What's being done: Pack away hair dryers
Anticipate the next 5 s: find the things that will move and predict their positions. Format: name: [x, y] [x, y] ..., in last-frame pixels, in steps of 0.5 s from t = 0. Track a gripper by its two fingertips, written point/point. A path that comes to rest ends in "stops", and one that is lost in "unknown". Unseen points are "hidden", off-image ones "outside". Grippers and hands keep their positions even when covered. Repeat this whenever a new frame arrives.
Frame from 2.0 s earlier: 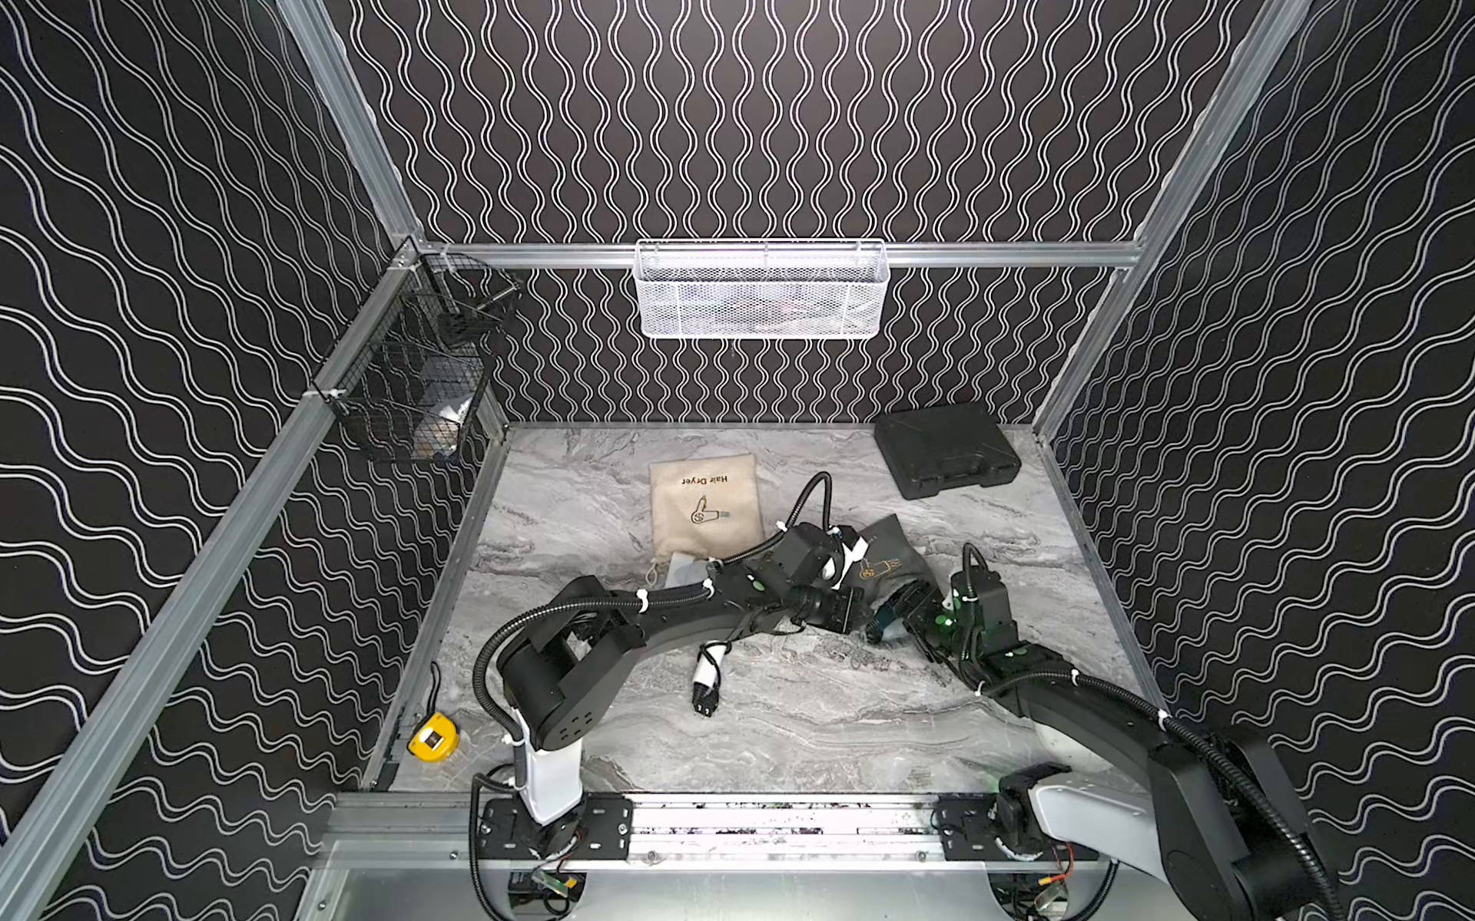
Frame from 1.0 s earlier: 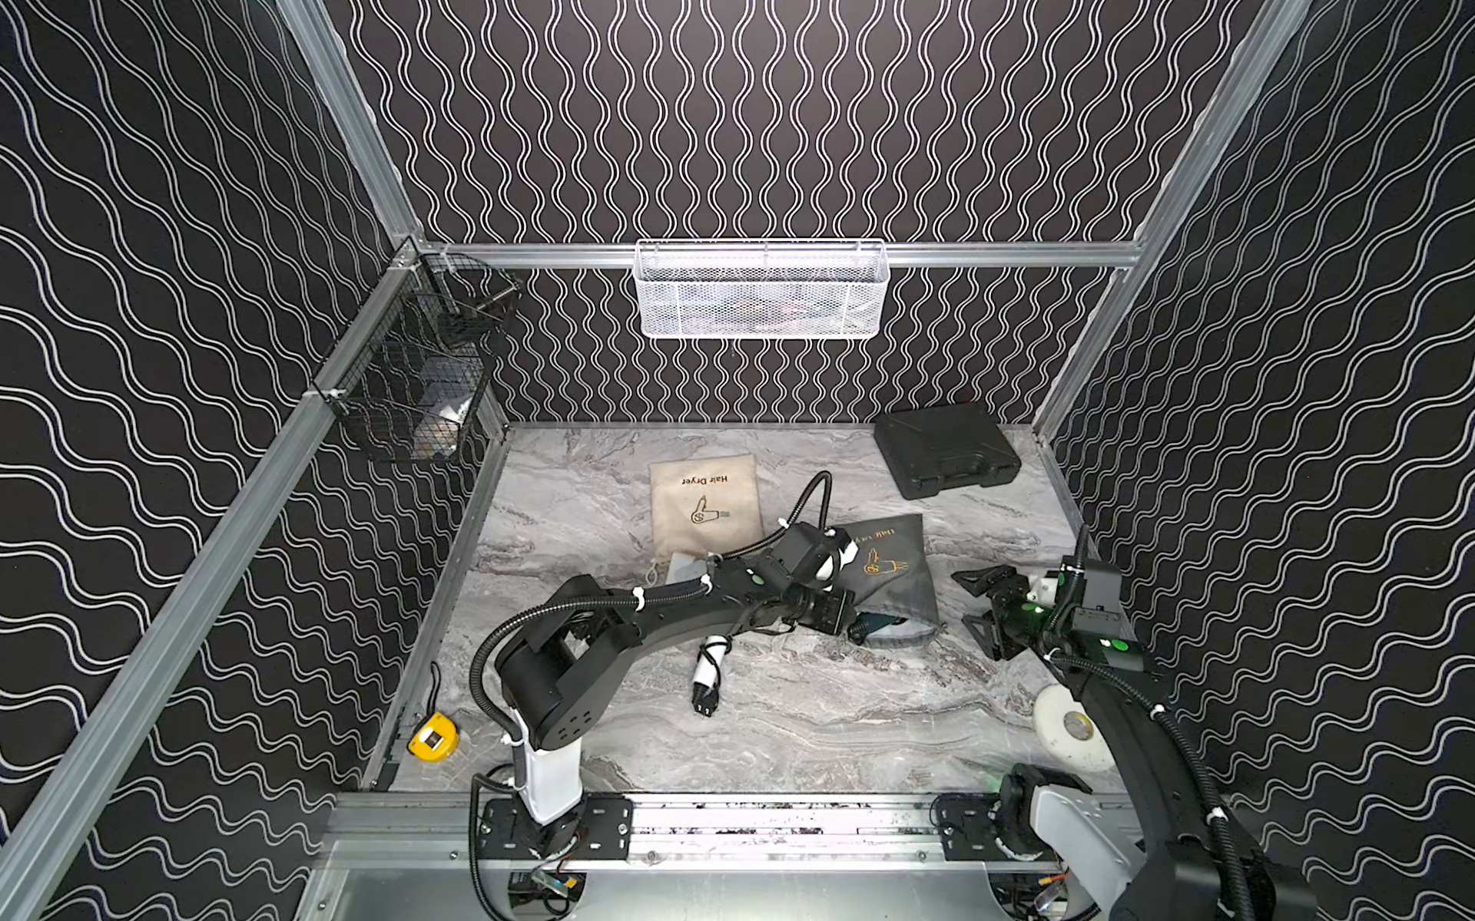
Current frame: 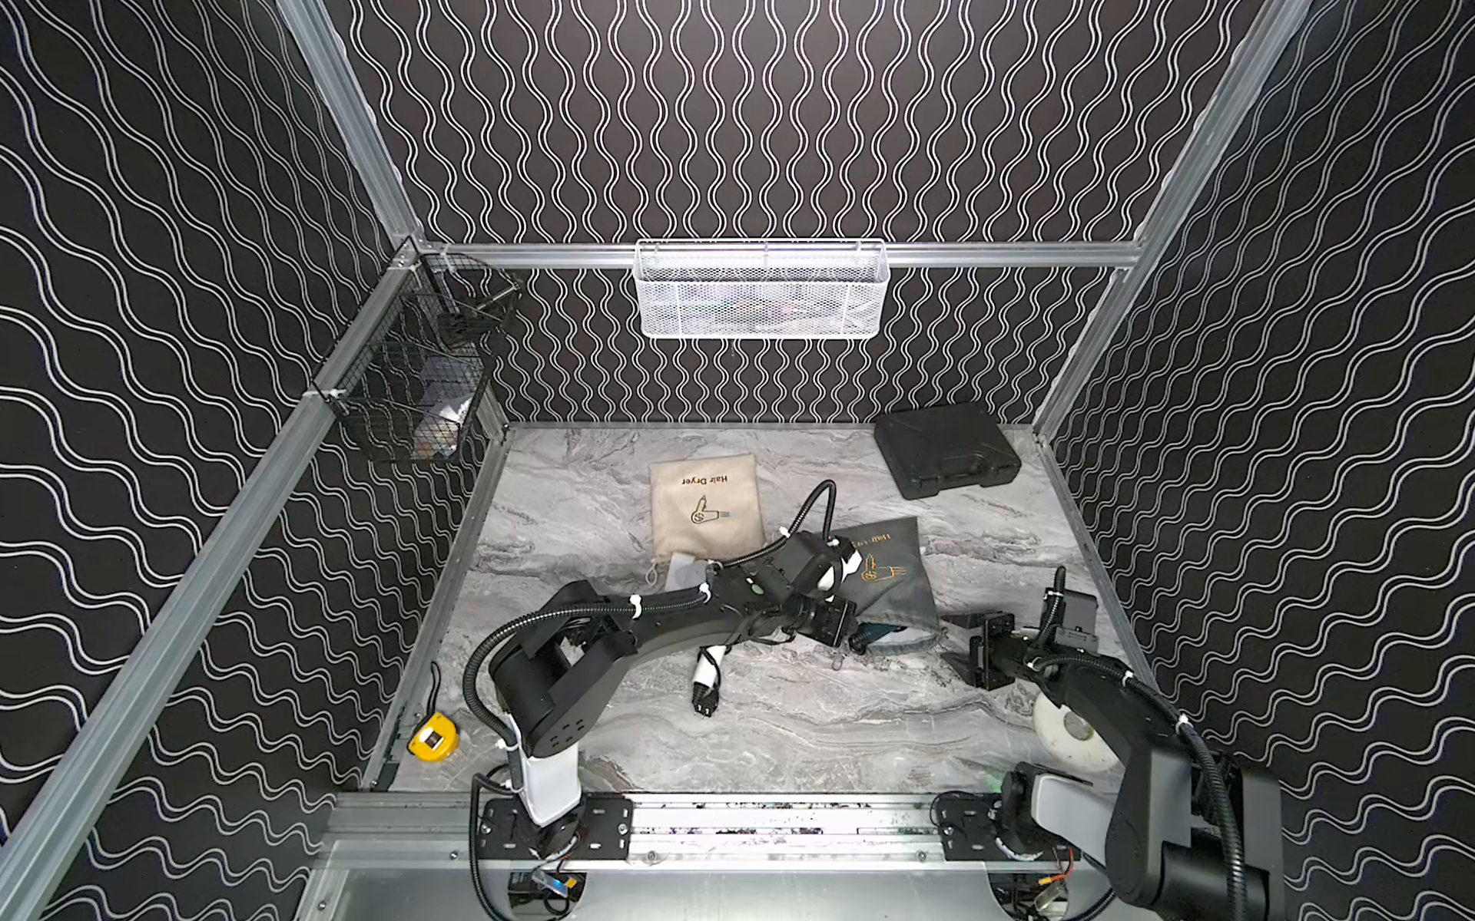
robot's left gripper: [855, 627]/[857, 627] [855, 627]/[857, 628] [855, 627]/[857, 628] [855, 629]/[857, 629] [857, 628]/[858, 629] [862, 628]/[864, 629] [863, 630]/[864, 630] [862, 630]/[864, 631] [839, 619]/[877, 637] [808, 646]/[835, 667] [816, 662]/[840, 680]
robot's right gripper: [943, 618]/[943, 654] [940, 621]/[939, 652] [941, 625]/[940, 645] [944, 631]/[943, 639] [944, 620]/[942, 649] [940, 624]/[938, 649] [941, 622]/[940, 634] [946, 634]/[946, 636] [953, 629]/[953, 631] [957, 623]/[957, 624] [957, 612]/[957, 615]

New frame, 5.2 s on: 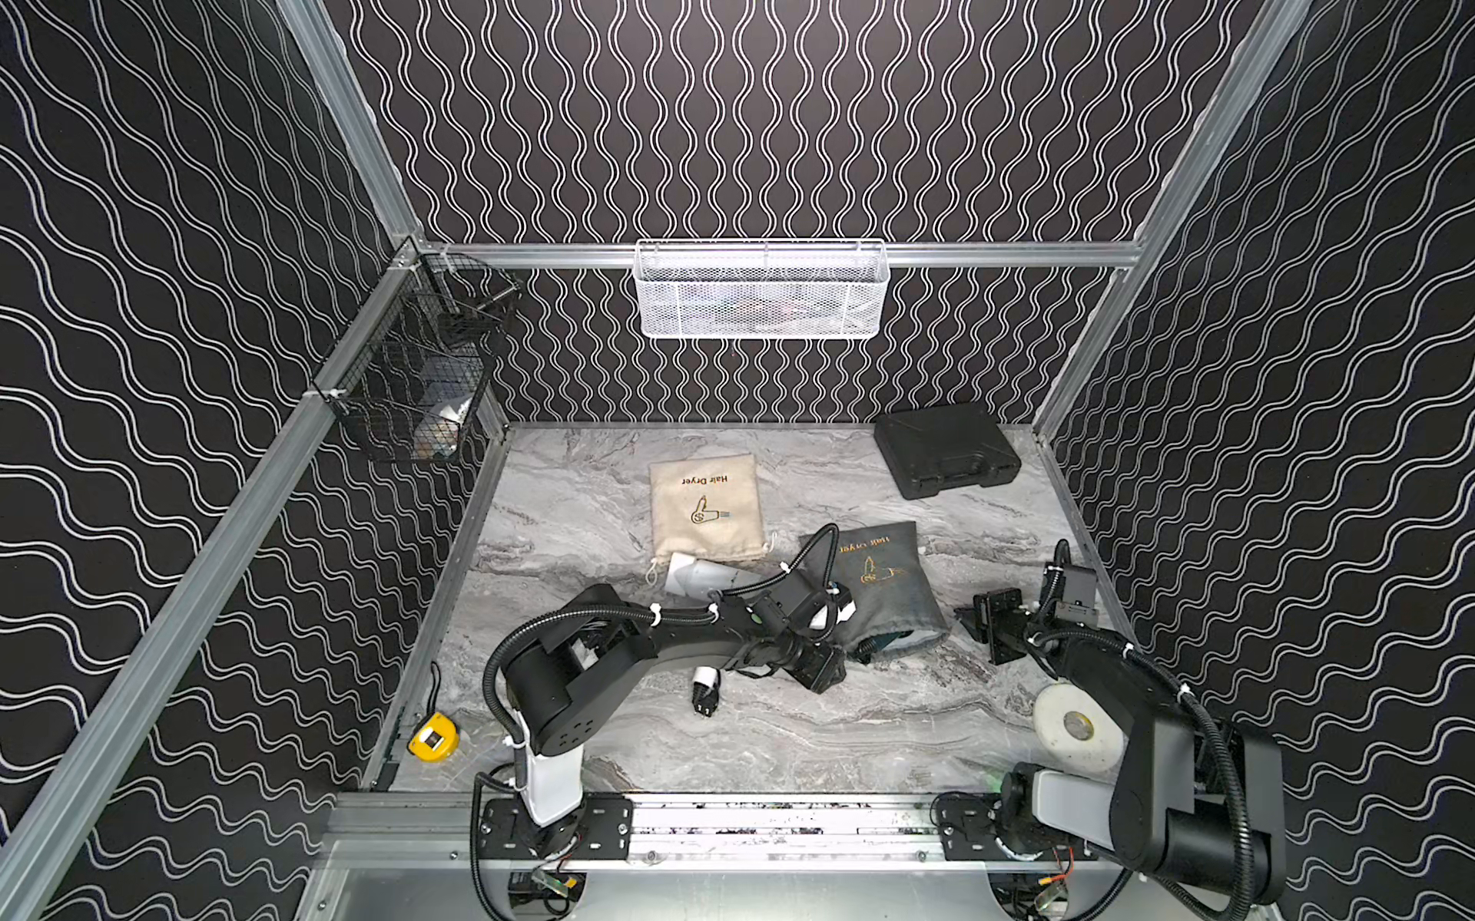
robot's left gripper: [821, 661]/[844, 678] [833, 668]/[837, 671] [833, 658]/[834, 660] [826, 625]/[827, 627] [808, 574]/[809, 574] [764, 534]/[765, 534] [717, 541]/[719, 541] [720, 542]/[721, 542] [797, 592]/[798, 592] [839, 641]/[841, 642] [848, 664]/[875, 675]
robot's right gripper: [957, 612]/[957, 614] [957, 614]/[958, 615] [979, 602]/[978, 604] [1002, 586]/[1002, 588] [1019, 559]/[1018, 561] [1046, 570]/[1046, 572] [1045, 583]/[1044, 585] [1035, 581]/[1034, 583] [979, 549]/[979, 551] [950, 556]/[950, 558] [940, 570]/[954, 610]

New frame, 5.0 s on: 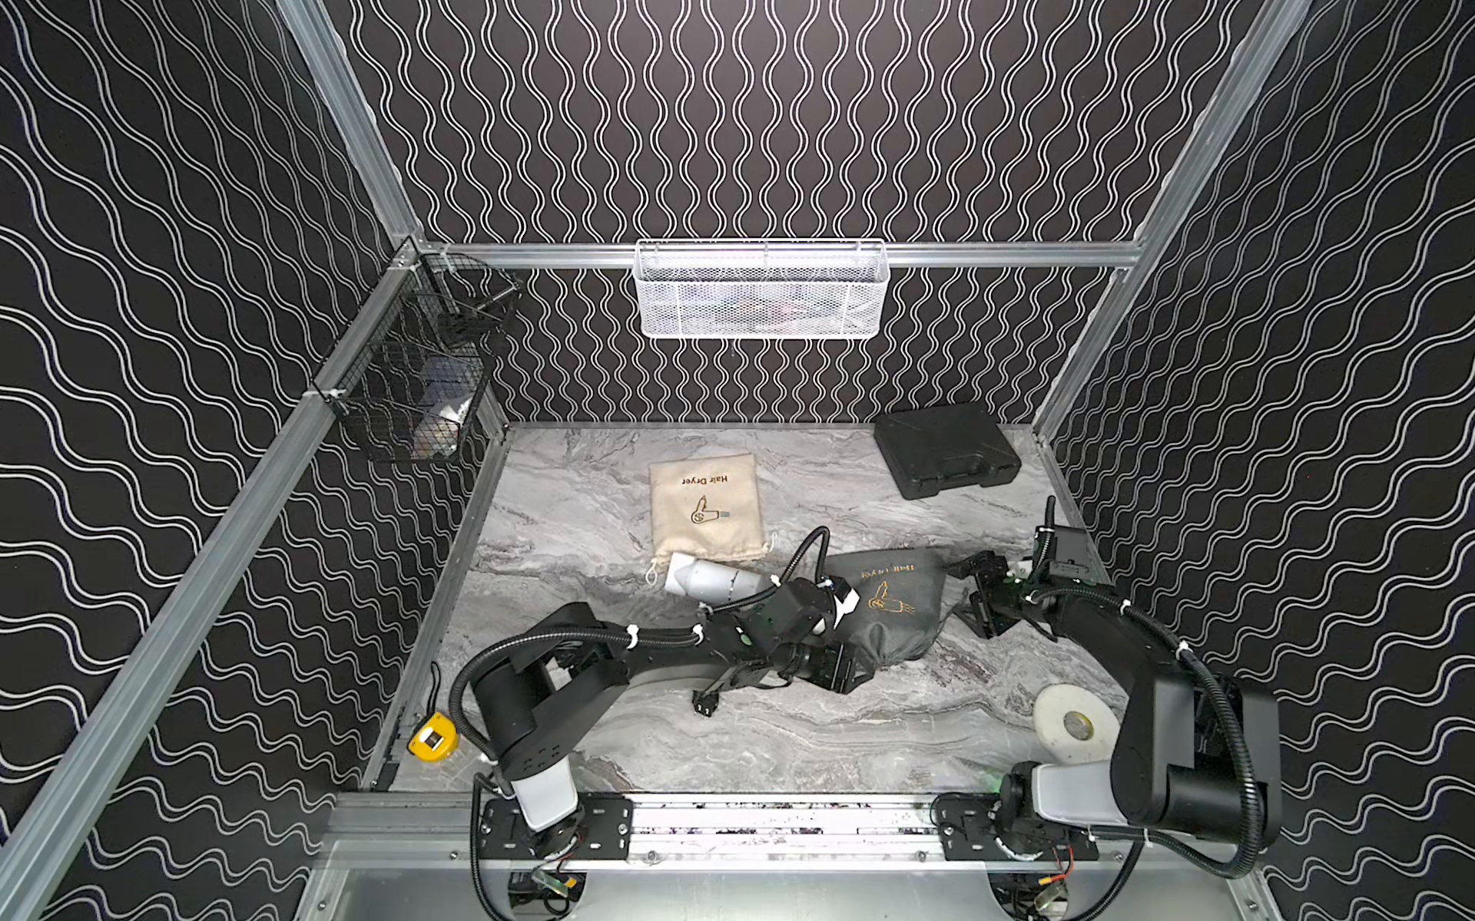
dark grey drawstring pouch: [885, 606] [899, 595] stops
white hair dryer with black cord: [717, 617] [717, 617] [717, 617] [717, 617] [717, 617] [717, 617] [717, 617] [717, 617] [717, 617] [725, 619] [753, 618]
robot's left gripper: [847, 664]/[874, 674] [875, 659]/[903, 668] [864, 642]/[912, 659] [808, 607]/[862, 633] [742, 589]/[801, 616] [666, 573]/[727, 583] [615, 591]/[672, 579] [608, 609]/[660, 587] stops
robot's right gripper: [941, 569]/[954, 609] [943, 564]/[961, 605] [953, 562]/[975, 603] [945, 550]/[966, 588] [916, 548]/[940, 581] [861, 557]/[891, 583] [757, 622]/[792, 634] [709, 642]/[747, 650] [701, 638]/[737, 647] [719, 638]/[739, 643] [757, 631]/[775, 634]

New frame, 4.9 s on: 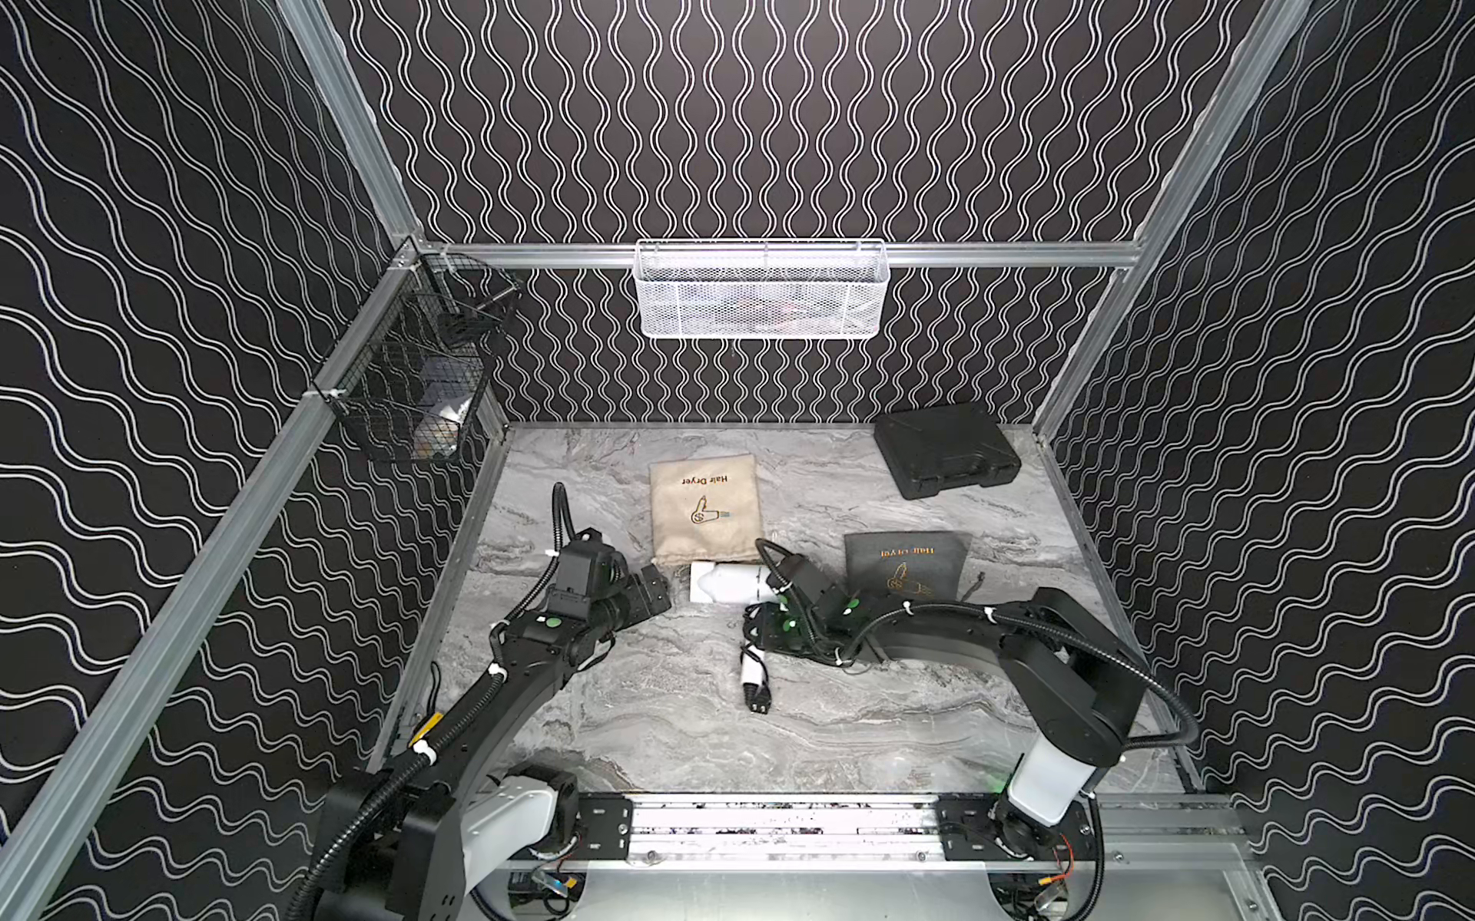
white hair dryer with black cord: [747, 617] [773, 620] [775, 621] [778, 621] [785, 617] [793, 614] [802, 609] stops
robot's left gripper: [617, 605]/[667, 583] [621, 606]/[671, 585] [626, 607]/[675, 587] [628, 608]/[677, 588] [631, 604]/[678, 583] [653, 587]/[696, 570] [709, 534]/[737, 524] [734, 529]/[744, 514] [751, 524]/[763, 516] [768, 531]/[785, 526] [777, 543]/[796, 542]
robot's right gripper: [748, 632]/[767, 636] [783, 628]/[819, 628] [785, 646]/[823, 655] [776, 643]/[809, 655] [776, 649]/[798, 656] [800, 638]/[817, 640] [818, 636]/[835, 630] stops

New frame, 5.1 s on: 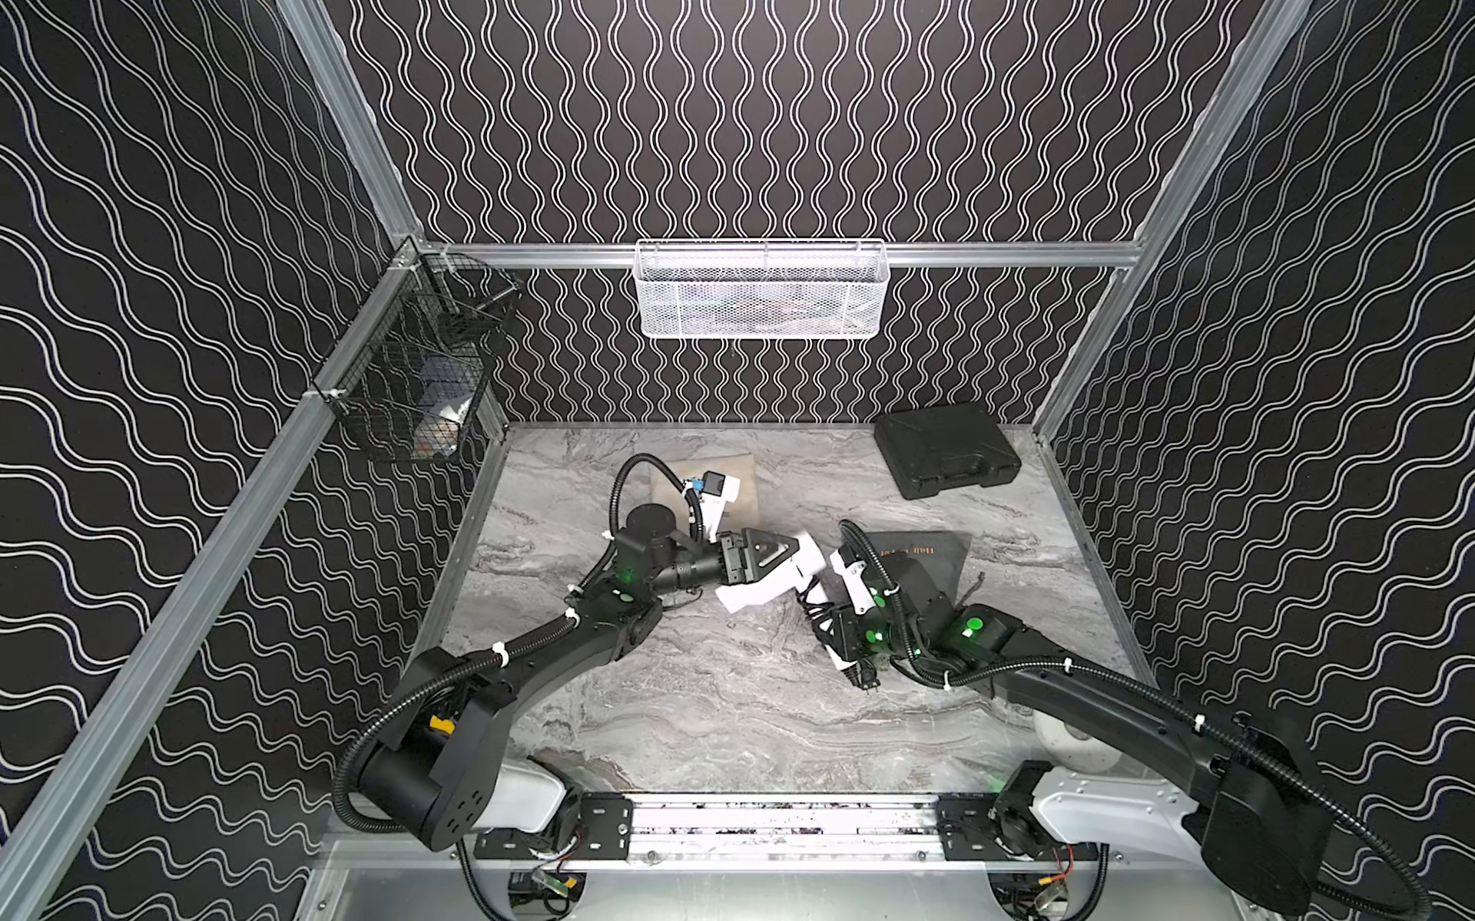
white hair dryer with black cord: [802, 601] [804, 603] [802, 601] [800, 598] [800, 596] [803, 599] [805, 603] [810, 595] [790, 573] stops
robot's left gripper: [778, 546]/[798, 546] [783, 545]/[805, 548] [755, 528]/[780, 526] [773, 550]/[786, 549] [783, 555]/[793, 555] [787, 565]/[798, 568] [789, 573]/[797, 577] [791, 560]/[803, 564] [770, 534]/[784, 537] [765, 535]/[780, 540] [760, 544]/[777, 549]
robot's right gripper: [816, 623]/[833, 619] [826, 621]/[843, 617] [825, 620]/[840, 615] [825, 616]/[840, 611] [823, 615]/[837, 609] [825, 618]/[840, 611] [826, 621]/[840, 614] [822, 603]/[851, 593] [828, 596]/[860, 584] [823, 602]/[843, 592] [806, 599]/[820, 594]

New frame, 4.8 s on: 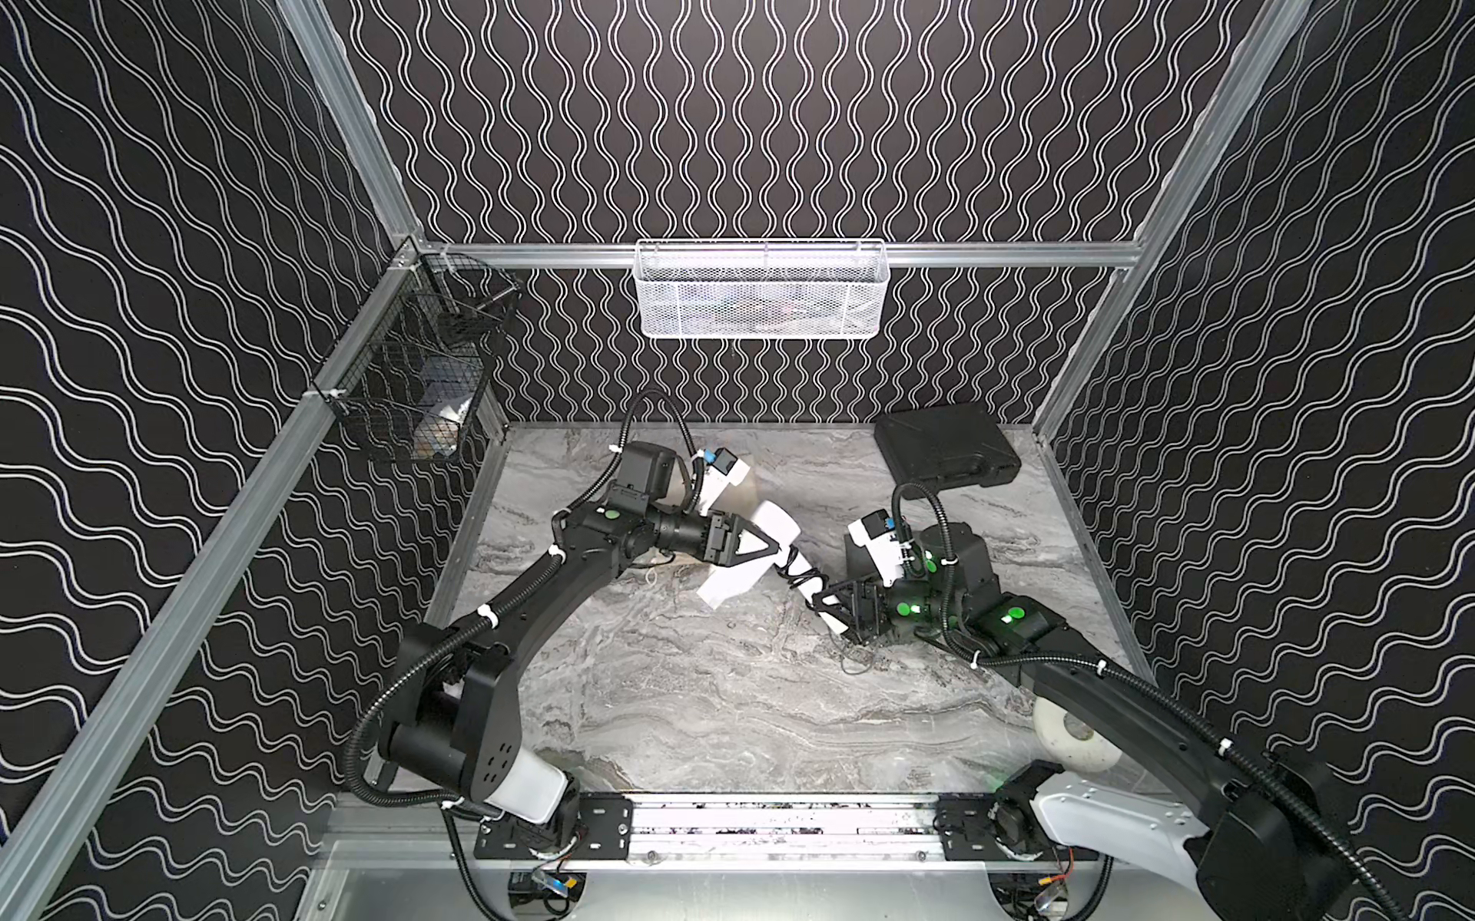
white hair dryer with black cord: [781, 576] [775, 573] [767, 566] [756, 542] stops
robot's left gripper: [760, 541]/[777, 547] [753, 544]/[774, 548] [752, 530]/[774, 534] [734, 505]/[757, 511] [748, 509]/[765, 518] stops
robot's right gripper: [814, 600]/[829, 594] [798, 600]/[810, 596] [789, 587]/[801, 587] [812, 586]/[839, 583] [814, 594]/[832, 589] [805, 590]/[817, 586] [799, 586]/[806, 584] [784, 593]/[789, 590] [772, 588]/[779, 586] [773, 576]/[779, 576] [766, 565]/[773, 566]

